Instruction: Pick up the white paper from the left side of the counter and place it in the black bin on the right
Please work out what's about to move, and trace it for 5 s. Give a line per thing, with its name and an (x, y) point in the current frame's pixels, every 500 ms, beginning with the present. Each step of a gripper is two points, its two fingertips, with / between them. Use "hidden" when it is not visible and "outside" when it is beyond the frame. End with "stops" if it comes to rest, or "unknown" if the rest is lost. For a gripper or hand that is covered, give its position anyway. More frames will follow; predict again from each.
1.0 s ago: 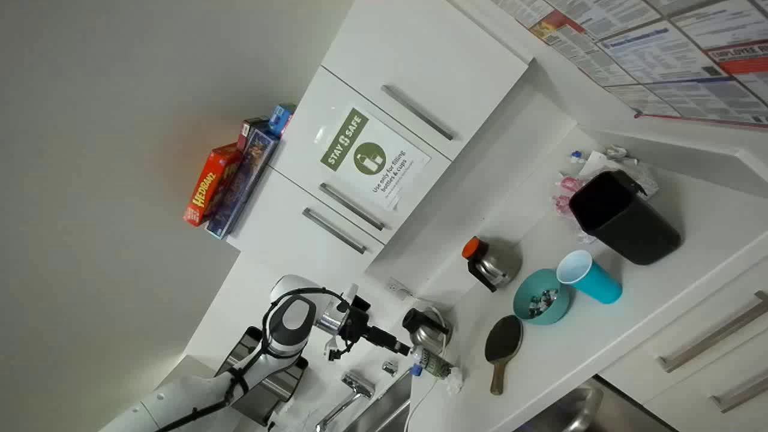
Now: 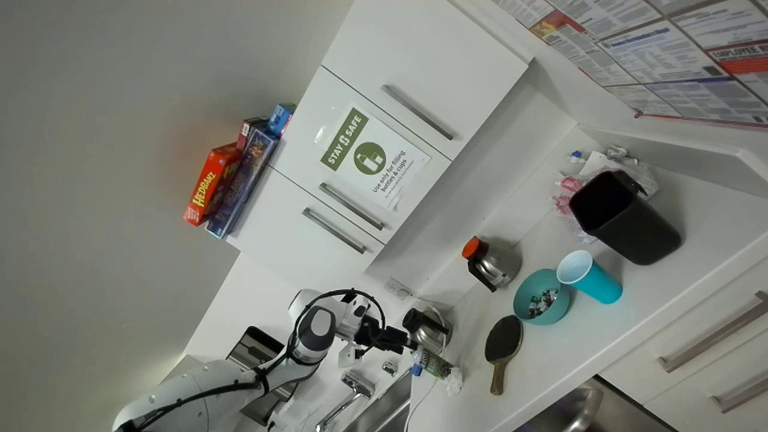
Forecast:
crumpled white paper: (454, 380) (454, 380) (454, 380) (454, 380) (454, 380) (454, 380) (454, 380) (457, 373) (452, 344) (444, 319) (447, 307)
gripper: (416, 345)/(402, 350) (427, 360)/(411, 369) (430, 358)/(414, 366) (451, 361)/(433, 366) (463, 372)/(443, 374) (465, 376)/(448, 377) (461, 377)/(456, 378) (460, 375)/(460, 375) (451, 342)/(451, 342) (442, 315)/(441, 315) (444, 310)/(443, 310)

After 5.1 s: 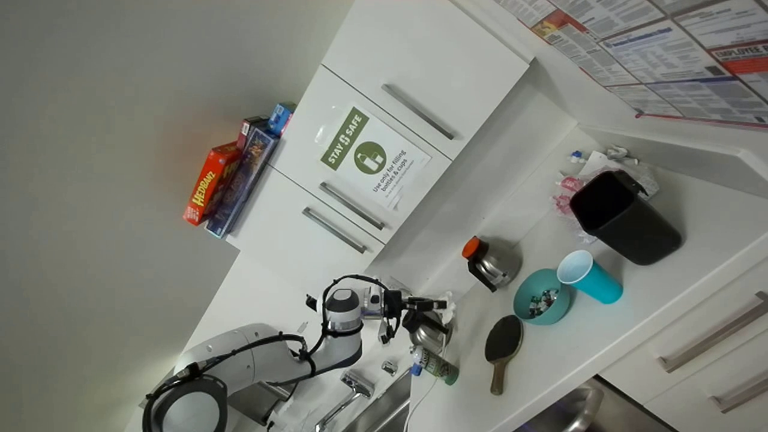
crumpled white paper: (448, 306) (470, 253) (493, 221) (507, 209) (527, 197) (558, 184) (563, 187) (567, 191) (572, 197) (578, 204) hidden
gripper: (445, 304)/(445, 304) (465, 250)/(465, 250) (494, 213)/(493, 213) (502, 208)/(502, 208) (519, 194)/(519, 194) (563, 184)/(563, 184) (571, 187)/(567, 185) (573, 185)/(560, 177) (567, 193)/(554, 183) (584, 207)/(570, 196) (601, 212)/(587, 201)

